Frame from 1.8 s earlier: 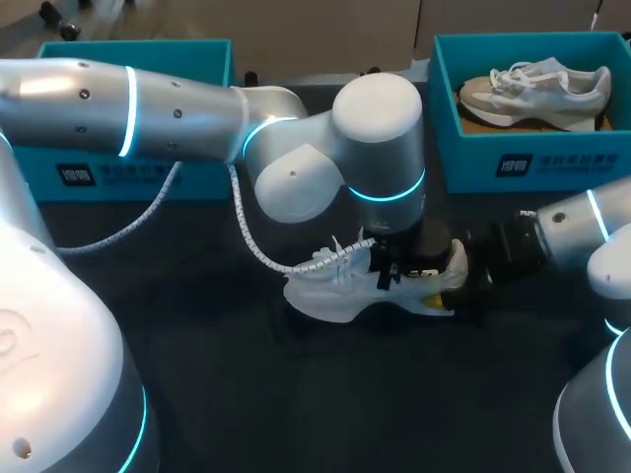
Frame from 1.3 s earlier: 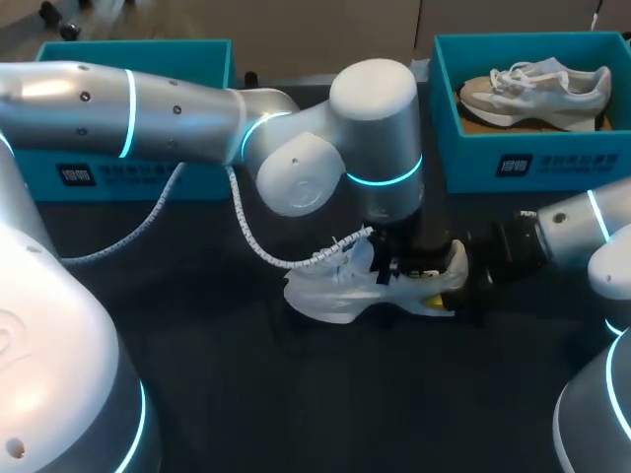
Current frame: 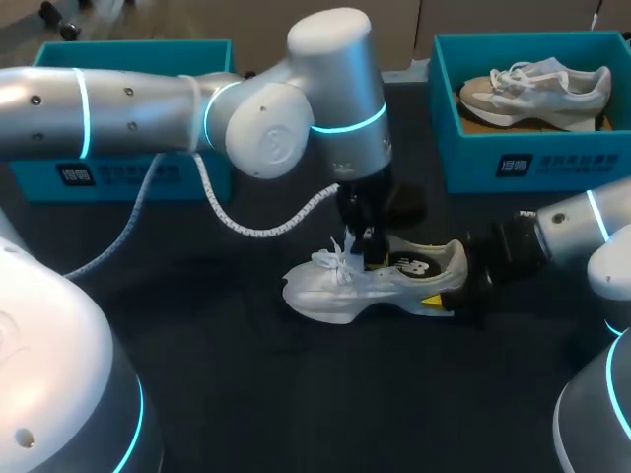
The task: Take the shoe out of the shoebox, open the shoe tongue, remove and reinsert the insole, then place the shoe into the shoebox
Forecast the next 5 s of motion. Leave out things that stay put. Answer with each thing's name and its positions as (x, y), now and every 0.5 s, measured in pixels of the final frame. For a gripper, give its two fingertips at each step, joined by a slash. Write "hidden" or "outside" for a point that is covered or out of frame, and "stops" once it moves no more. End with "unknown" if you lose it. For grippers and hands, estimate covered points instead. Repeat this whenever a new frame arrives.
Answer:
blue and black insole: (371, 278) (371, 276) (372, 274) (375, 270) (386, 267) (393, 267) stops
robot's left gripper: (382, 271)/(381, 272) (383, 260)/(383, 261) (379, 253)/(379, 254) (385, 252)/(384, 253) (403, 247)/(402, 248) (413, 247)/(409, 258) (420, 231)/(407, 276) (413, 234)/(400, 283) (413, 234)/(400, 282) (413, 234)/(400, 282) (417, 226)/(407, 275)

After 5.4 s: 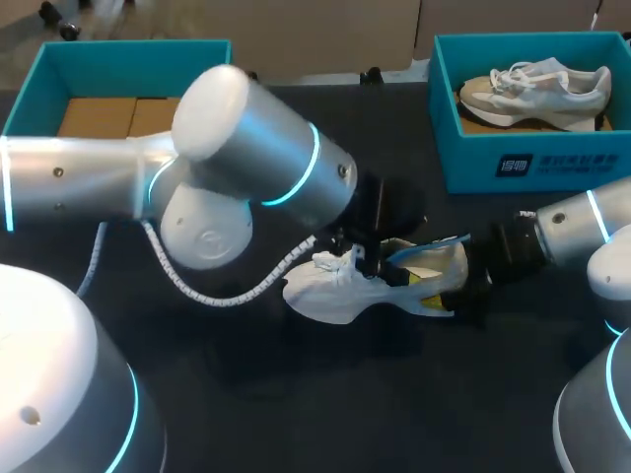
blue and black insole: (391, 263) (391, 263) (392, 262) (398, 255) (417, 225) (436, 178) (449, 136) (449, 117) (446, 114) (446, 110) (442, 105)
robot's left gripper: (420, 224)/(416, 277) (412, 216)/(414, 271) (416, 233)/(419, 260) (426, 243)/(426, 246) (443, 204)/(443, 207) (465, 151)/(465, 154) (470, 116)/(470, 119) (466, 87)/(466, 89) (459, 84)/(459, 86) (460, 84)/(459, 86) (462, 58)/(462, 59)

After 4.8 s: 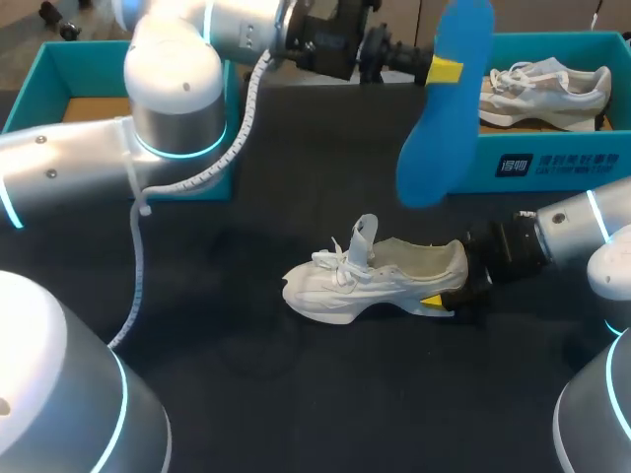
blue and black insole: (445, 104) (437, 105) (430, 106) (424, 113) (418, 129) (412, 146) (408, 172) (405, 181) stops
robot's left gripper: (460, 70)/(460, 71) (463, 59)/(463, 60) (444, 44)/(443, 44) (426, 47)/(426, 46) (413, 64)/(412, 64) (423, 79)/(423, 78) (417, 111)/(417, 110) (410, 119)/(410, 118) stops
robot's right gripper: (423, 303)/(418, 267) (423, 303)/(418, 267) (423, 303)/(418, 267) (423, 303)/(418, 267) (423, 303)/(418, 267) (423, 303)/(418, 267) (423, 303)/(418, 267) (423, 303)/(418, 267) (424, 305)/(418, 265) (429, 296)/(427, 253) (436, 287)/(437, 244)

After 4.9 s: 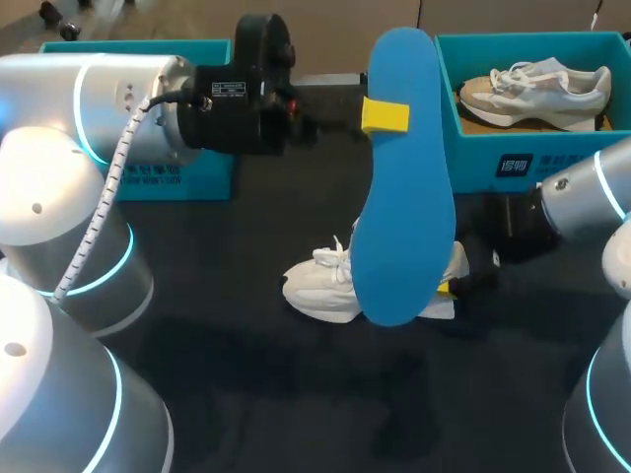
robot's right gripper: (436, 291)/(436, 248) (432, 280)/(436, 237) (423, 275)/(429, 233) (422, 272)/(430, 231) (420, 275)/(429, 233) (419, 277)/(428, 234) (418, 268)/(427, 225) (403, 259)/(409, 217) (399, 263)/(402, 244) (405, 267)/(406, 261) (406, 264)/(407, 263)

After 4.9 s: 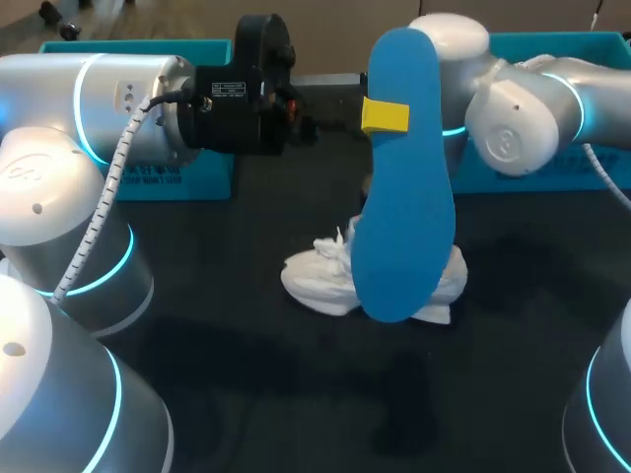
white sneaker: (374, 277) (363, 241) (366, 245) (365, 245) (367, 240) (368, 239) (368, 244) (369, 249) stops
robot's right gripper: (407, 266)/(408, 265) (397, 253)/(398, 252) (397, 258)/(398, 258) (396, 260)/(398, 259) (398, 259)/(399, 259) (393, 261)/(395, 261) (392, 269)/(393, 269) (391, 274)/(393, 274) (392, 277)/(396, 277) (370, 265)/(408, 267) (379, 249)/(423, 255)

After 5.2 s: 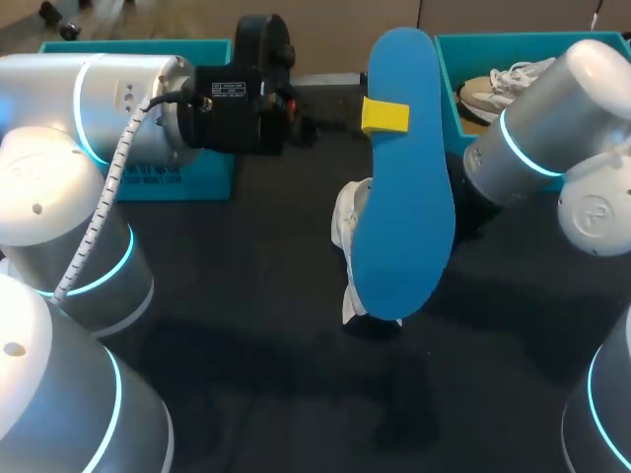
blue and black insole: (404, 178) (404, 178) (404, 177) (404, 177) (404, 177) (404, 177) (385, 162) (373, 164) (364, 172) (360, 178) (362, 178)
robot's left gripper: (410, 119)/(409, 118) (410, 119)/(409, 118) (410, 119)/(409, 118) (410, 119)/(409, 118) (410, 119)/(409, 118) (410, 119)/(409, 118) (390, 127)/(389, 128) (364, 122)/(364, 125) (361, 132)/(361, 135) (358, 179)/(357, 183) (353, 198)/(352, 201)
robot's right gripper: (381, 250)/(424, 256) (379, 225)/(416, 241) (398, 190)/(424, 216) (409, 179)/(428, 211) (412, 157)/(421, 197) (418, 131)/(422, 174) stops

